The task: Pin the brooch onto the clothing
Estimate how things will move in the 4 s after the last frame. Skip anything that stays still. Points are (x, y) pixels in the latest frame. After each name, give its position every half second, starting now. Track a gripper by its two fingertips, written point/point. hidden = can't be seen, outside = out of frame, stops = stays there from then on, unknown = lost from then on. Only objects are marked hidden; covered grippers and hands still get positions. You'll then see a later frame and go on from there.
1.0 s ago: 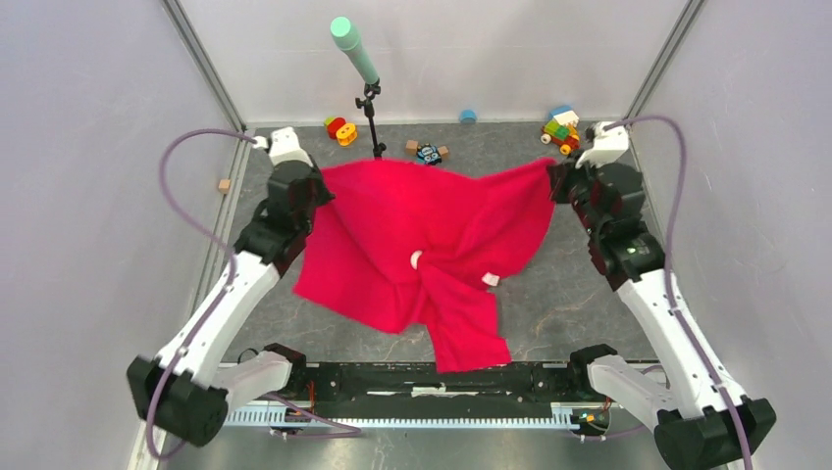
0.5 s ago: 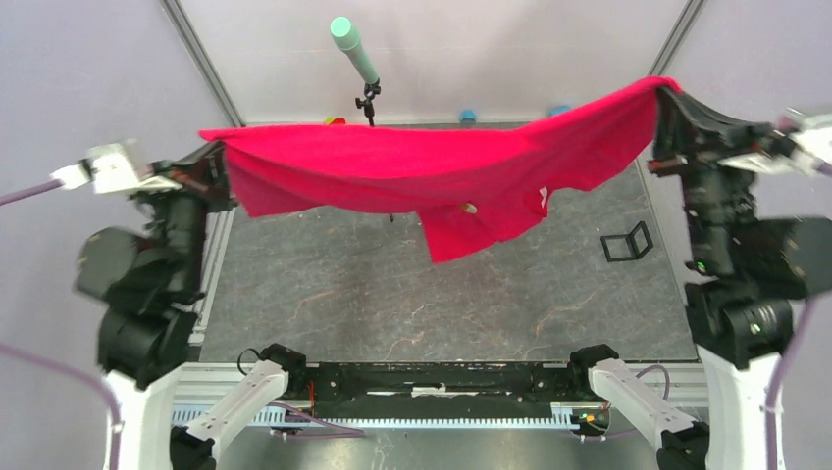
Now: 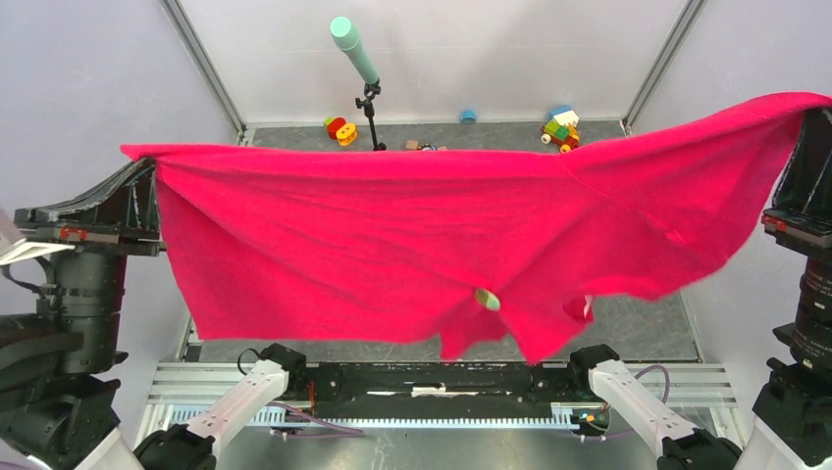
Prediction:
red T-shirt: (458, 231) (434, 283) (417, 304) (417, 304) (418, 303) (420, 298) (421, 280) stops
round multicoloured brooch: (487, 299) (465, 310) (450, 314) (450, 314) (450, 314) (454, 306) (460, 282) stops
robot's left gripper: (151, 149)/(151, 149) (308, 184)/(310, 184) (311, 207)/(347, 199) (324, 244)/(357, 233) (326, 245)/(357, 231) (318, 248)/(348, 232) (321, 232)/(349, 216) (306, 206)/(337, 189) (258, 182)/(298, 171)
robot's right gripper: (830, 88)/(830, 88) (544, 102)/(544, 102) (495, 158)/(528, 151) (516, 231)/(546, 229) (524, 235)/(531, 234) (529, 217)/(529, 217) (537, 200)/(537, 200) (537, 190)/(570, 188) (578, 185)/(623, 186)

